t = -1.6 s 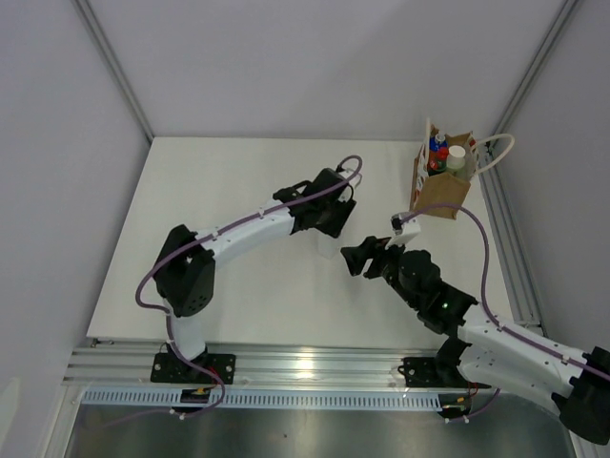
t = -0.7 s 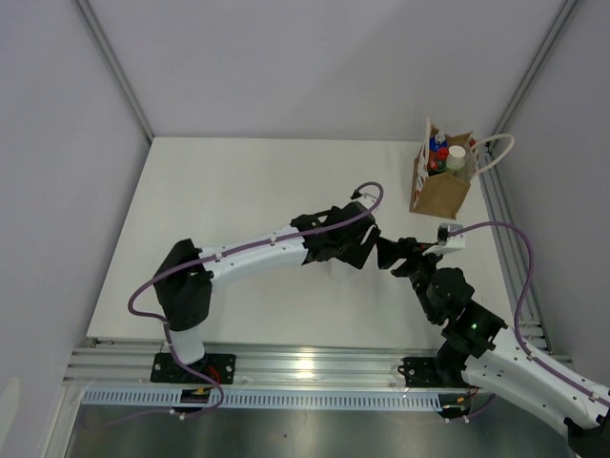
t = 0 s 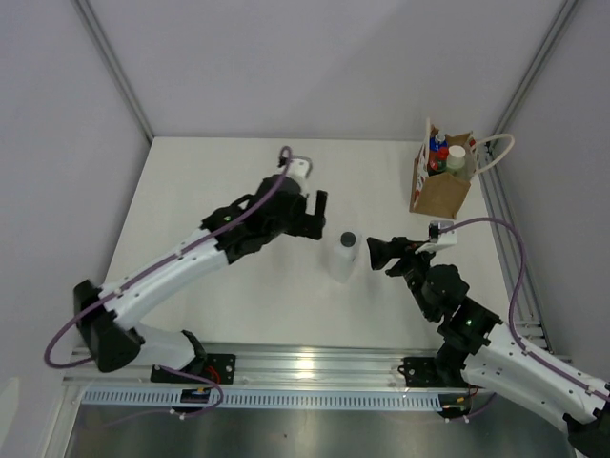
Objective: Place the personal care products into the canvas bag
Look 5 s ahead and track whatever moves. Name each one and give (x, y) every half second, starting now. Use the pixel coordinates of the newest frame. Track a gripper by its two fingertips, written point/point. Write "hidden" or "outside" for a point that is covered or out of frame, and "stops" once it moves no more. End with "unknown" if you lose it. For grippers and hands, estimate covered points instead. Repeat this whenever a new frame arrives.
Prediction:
white bottle with dark cap: (344, 257) (344, 257) (344, 257) (344, 257) (346, 255) (348, 254) (353, 247) (400, 195) (465, 153) (471, 155) (464, 159)
robot's left gripper: (289, 212)/(323, 221) (256, 247)/(288, 251) (260, 238)/(291, 242) (260, 238)/(292, 242) (260, 239)/(292, 242) (262, 239)/(293, 243) (262, 240)/(294, 244) (268, 241)/(299, 245) (274, 243)/(304, 249) stops
robot's right gripper: (368, 238)/(392, 238) (343, 243)/(369, 241) (329, 243)/(357, 242) (333, 243)/(361, 243) (343, 249)/(367, 245) (337, 241)/(360, 236) (339, 246)/(353, 242) (384, 189)/(402, 188) (481, 127)/(500, 132) (475, 136)/(492, 139) (462, 143)/(478, 146)

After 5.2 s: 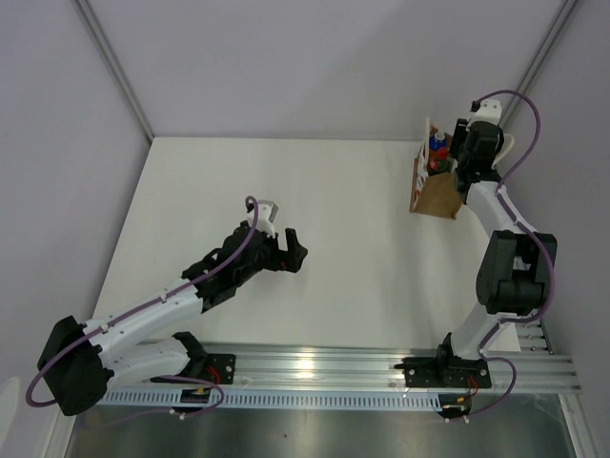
white bottle with dark cap: (462, 159) (460, 161) (461, 164) (461, 165) (461, 167) hidden hidden hidden hidden hidden (458, 181)
robot's right gripper: (461, 140)/(477, 142) (461, 144)/(477, 147) (463, 147)/(478, 151) (464, 147)/(479, 151) (464, 146)/(479, 151) (456, 172)/(471, 176) (454, 179)/(469, 184) (455, 179)/(469, 184) (453, 175)/(470, 181) (456, 170)/(473, 177) (411, 159)/(428, 166)

